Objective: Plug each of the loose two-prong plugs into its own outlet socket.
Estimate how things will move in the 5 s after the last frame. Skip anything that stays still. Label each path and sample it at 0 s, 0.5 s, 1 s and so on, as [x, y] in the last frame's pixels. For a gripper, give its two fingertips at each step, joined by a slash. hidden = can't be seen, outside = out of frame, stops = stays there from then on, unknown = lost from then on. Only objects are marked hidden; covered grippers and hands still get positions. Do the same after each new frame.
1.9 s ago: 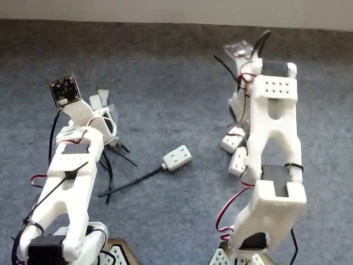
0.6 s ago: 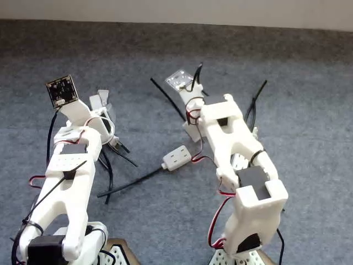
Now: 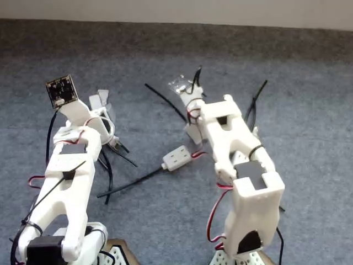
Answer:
white two-prong plug with black cord: [179, 112] [168, 94] [151, 68] [137, 55] [111, 55] [116, 61] [120, 67] [122, 81] [117, 86] [115, 80] [133, 98]
left gripper: [88, 112]/[110, 104] [94, 111]/[116, 105] [114, 111]/[136, 111] [133, 114]/[153, 116] [138, 114]/[159, 116] [140, 115]/[161, 118] [142, 116]/[163, 120] [141, 116]/[162, 119] [140, 115]/[161, 119] [143, 117]/[164, 121] [146, 116]/[167, 121]
right gripper: [199, 143]/[209, 137] [186, 122]/[196, 116] [169, 94]/[180, 87] [155, 85]/[166, 78] [131, 90]/[142, 82] [134, 96]/[145, 87] [137, 101]/[148, 92] [141, 114]/[152, 106] [140, 123]/[152, 114] [135, 116]/[149, 106] [142, 124]/[156, 114]

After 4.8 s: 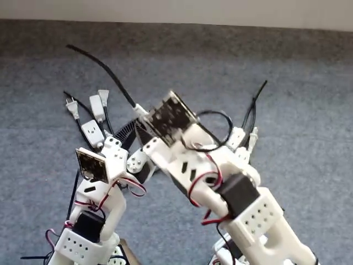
white two-prong plug with black cord: [122, 91] [149, 108] [149, 105] [150, 110] [187, 150] [205, 163] [219, 187] [219, 187] [219, 187] [219, 188] [221, 191]
left gripper: [143, 116]/[164, 121] [150, 116]/[170, 121] [150, 115]/[171, 120] [153, 119]/[174, 126] [153, 119]/[174, 125] [142, 115]/[163, 118] [122, 109]/[144, 109] [120, 109]/[142, 110] [118, 110]/[140, 110] stops
right gripper: [137, 120]/[151, 111] [151, 131]/[164, 119] [147, 124]/[162, 112] [148, 128]/[162, 116] [165, 138]/[177, 129] [180, 129]/[190, 123] [195, 123]/[208, 118] [197, 141]/[211, 137] [199, 158]/[215, 155] [200, 173]/[217, 172] [200, 178]/[216, 182]

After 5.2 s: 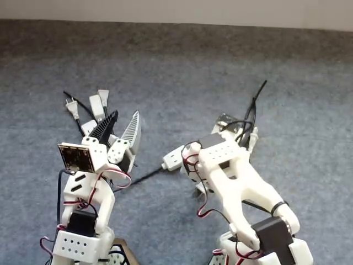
white two-prong plug with black cord: [222, 192] [222, 192] [222, 192] [221, 187] [219, 181] [199, 147] [148, 82] [127, 58] [125, 60] [157, 81] [179, 108]
white outlet socket with black cord: [234, 138] [234, 138] [234, 138] [233, 137] [233, 136] [226, 131] hidden hidden hidden hidden [226, 131]
left gripper: [117, 110]/[138, 110] [117, 110]/[138, 110] [117, 110]/[138, 110] [117, 110]/[138, 110] [117, 110]/[138, 110] [119, 111]/[140, 111] [129, 113]/[150, 116] [137, 115]/[158, 119] [143, 117]/[164, 123] stops
right gripper: [200, 180]/[215, 185] [199, 180]/[213, 188] [200, 181]/[212, 189] [198, 179]/[206, 190] [195, 174]/[202, 184] [177, 142]/[191, 143] [148, 109]/[162, 103] [136, 97]/[151, 87] [135, 99]/[152, 87] [149, 109]/[167, 96] [164, 131]/[181, 119]

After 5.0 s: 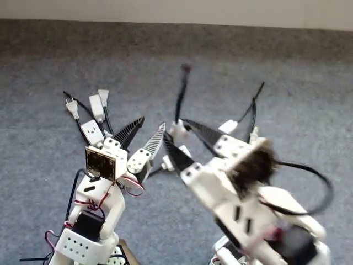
white two-prong plug with black cord: [179, 108] [165, 106] [155, 109] [167, 132] [178, 150] [184, 150] [190, 149] stops
left gripper: [144, 117]/[165, 123] [145, 119]/[167, 125] [147, 120]/[168, 127] [149, 121]/[170, 128] [149, 121]/[169, 128] [143, 119]/[163, 125] [137, 117]/[157, 122] [144, 124]/[164, 129] stops
right gripper: [164, 131]/[181, 119] [154, 126]/[168, 115] [147, 124]/[159, 115] [155, 134]/[165, 127] [164, 144]/[172, 138] [175, 152]/[184, 146] [185, 159]/[196, 154] [199, 172]/[213, 166] [203, 173]/[218, 167] [205, 175]/[222, 169] [207, 177]/[223, 170]

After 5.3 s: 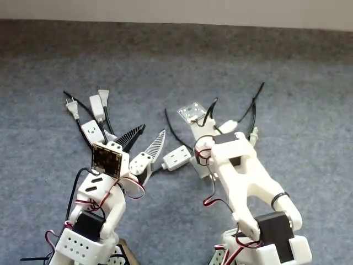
white two-prong plug with black cord: [191, 149] [191, 149] [191, 150] [190, 151] [190, 151] [189, 152] [187, 141] [176, 88] [158, 64] [149, 64] [160, 83]
left gripper: [145, 124]/[165, 130] [145, 124]/[165, 130] [145, 124]/[165, 130] [145, 124]/[165, 130] [145, 124]/[165, 130] [145, 124]/[165, 130] [148, 125]/[167, 132] [160, 131]/[179, 142] [174, 136]/[193, 147] [180, 136]/[199, 146] [180, 136]/[199, 146]
right gripper: [206, 176]/[223, 169] [207, 178]/[223, 171] [206, 177]/[221, 171] [206, 177]/[217, 171] [206, 177]/[217, 170] [206, 176]/[216, 170] [203, 166]/[214, 160] [194, 118]/[204, 112] [176, 93]/[187, 87] [164, 94]/[177, 86] [173, 112]/[185, 105]

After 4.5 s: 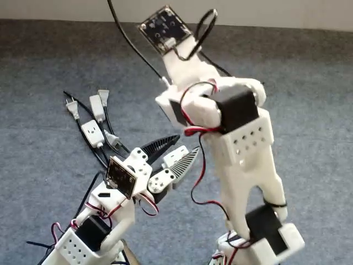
white two-prong plug with black cord: [149, 64] [160, 83] [166, 99] [169, 113] [170, 126] [198, 158] [209, 176] [209, 160] [212, 106] [190, 114] [177, 132]
left gripper: [180, 136]/[199, 146] [180, 136]/[199, 146] [181, 137]/[200, 150] [183, 140]/[201, 156] [184, 142]/[202, 160] [185, 142]/[202, 160] [185, 141]/[201, 158] [180, 135]/[196, 149] [147, 123]/[167, 129] [116, 117]/[137, 118] [98, 114]/[119, 113]
right gripper: [164, 94]/[177, 86] [173, 112]/[185, 105] [177, 126]/[190, 119] [180, 138]/[193, 131] [183, 147]/[194, 141] [189, 156]/[200, 149] [193, 160]/[204, 152] [195, 143]/[207, 136] [206, 100]/[219, 95] [190, 118]/[202, 113] [180, 144]/[191, 138]

